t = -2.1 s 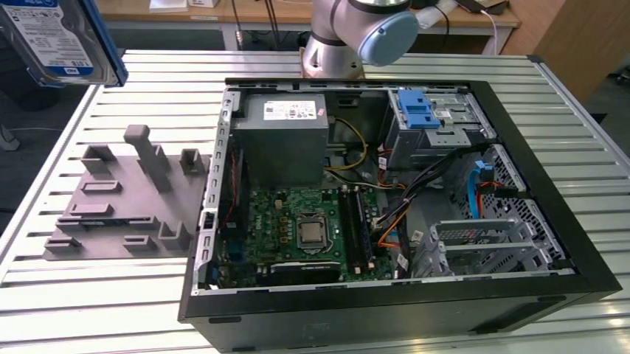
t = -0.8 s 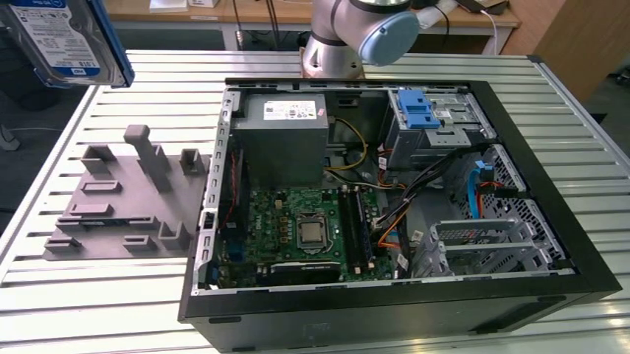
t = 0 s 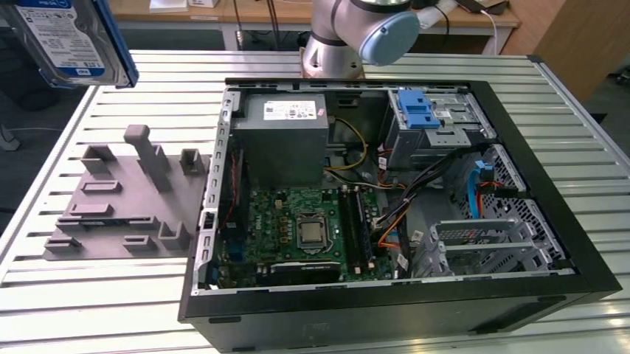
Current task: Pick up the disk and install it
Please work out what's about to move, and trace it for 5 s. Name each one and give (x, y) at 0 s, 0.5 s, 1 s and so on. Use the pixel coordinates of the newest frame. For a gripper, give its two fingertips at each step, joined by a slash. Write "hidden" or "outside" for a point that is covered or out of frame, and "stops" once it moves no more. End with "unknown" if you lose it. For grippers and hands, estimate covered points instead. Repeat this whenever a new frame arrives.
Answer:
hard disk in blue caddy: (72, 29) (75, 30) (79, 30) (83, 31) (89, 31) (95, 31) (100, 32) (101, 35) (103, 38) (106, 40) (114, 42)
robot gripper: outside outside outside outside outside outside (38, 4)/(46, 0) (39, 7)/(47, 3) (40, 10)/(48, 5) (45, 13)/(53, 8) (53, 15)/(61, 10)

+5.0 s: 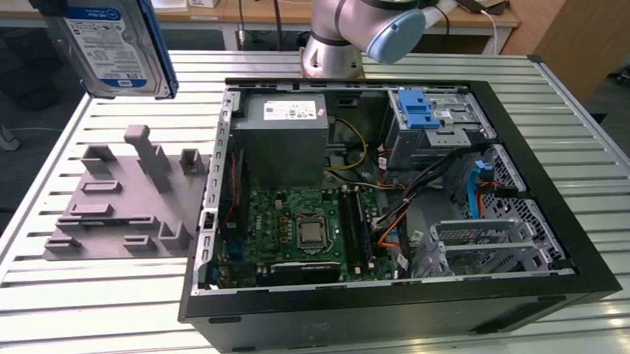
hard disk in blue caddy: (114, 42) (117, 45) (121, 47) (125, 50) (129, 52) (136, 54) (143, 55) (150, 56) (157, 57) (164, 57) (171, 58)
robot gripper: (53, 15)/(61, 10) (56, 17)/(64, 12) (60, 20)/(68, 15) (64, 23)/(72, 18) (68, 26)/(76, 21) (77, 27)/(85, 22) (85, 29)/(93, 24) (93, 30)/(100, 25) (101, 31)/(107, 26) (108, 32)/(115, 27) (117, 34)/(123, 29)

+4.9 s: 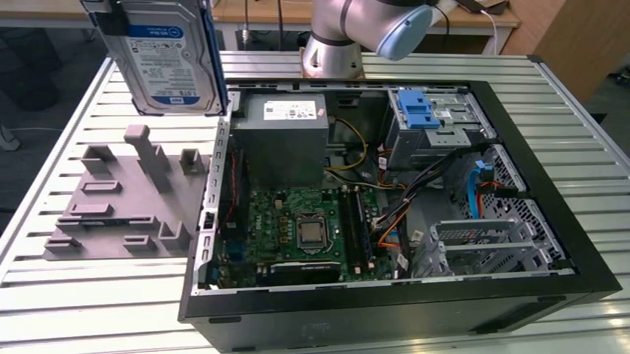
hard disk in blue caddy: (169, 58) (175, 59) (182, 59) (189, 59) (196, 60) (203, 60) (210, 61) (217, 61) (224, 62) (232, 62) (239, 62)
robot gripper: (115, 33)/(121, 29) (123, 34)/(128, 29) (130, 35)/(136, 30) (138, 35)/(144, 30) (146, 36)/(152, 31) (155, 36)/(159, 31) (163, 37)/(168, 32) (172, 38)/(176, 33) (180, 38)/(184, 33) (188, 39)/(192, 34) (197, 39)/(200, 34)

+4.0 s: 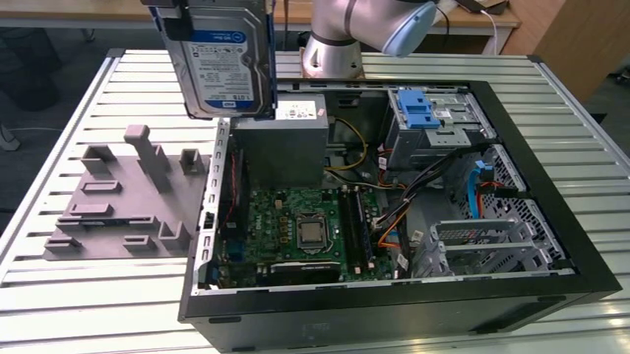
hard disk in blue caddy: (224, 62) (232, 62) (239, 62) (246, 63) (254, 63) (261, 63) (268, 63) (275, 63) (282, 63) (290, 63) (297, 64)
robot gripper: (180, 38)/(184, 33) (188, 39)/(192, 34) (197, 39)/(200, 34) (205, 40)/(208, 35) (213, 40)/(216, 35) (221, 41)/(224, 36) (229, 41)/(231, 36) (236, 41)/(239, 36) (245, 42)/(247, 37) (253, 42)/(255, 37) (261, 42)/(263, 38)

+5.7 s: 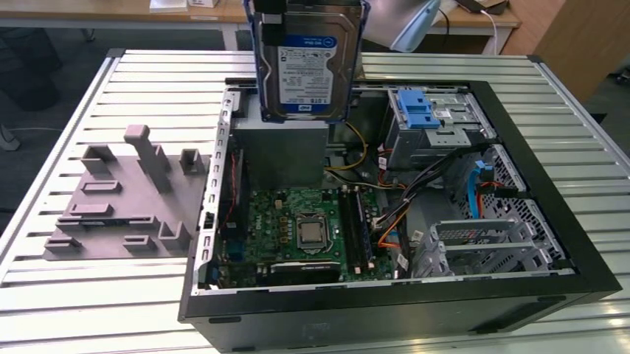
hard disk in blue caddy: (307, 64) (314, 64) (321, 64) (328, 64) (335, 64) (342, 64) (345, 64) stops
robot gripper: (273, 43)/(274, 38) (281, 44)/(282, 39) (289, 44)/(289, 39) (297, 44)/(297, 39) (305, 44)/(305, 39) (313, 44)/(313, 39) (317, 45)/(317, 40) stops

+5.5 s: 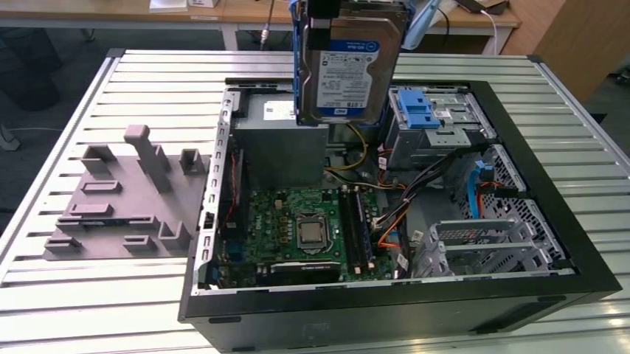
hard disk in blue caddy: (348, 67) (348, 68) (348, 70) (349, 71) (352, 72) (355, 73) (359, 74) (360, 75) (362, 77) (362, 80) (363, 83)
robot gripper: (319, 48)/(319, 43) (319, 50)/(319, 45) (319, 51)/(319, 46) (320, 53)/(320, 48) (322, 54)/(322, 49) (326, 55)/(326, 50) (330, 56)/(330, 51) (332, 57)/(332, 52) (333, 59)/(333, 54) (334, 62)/(334, 57) (334, 65)/(334, 60)

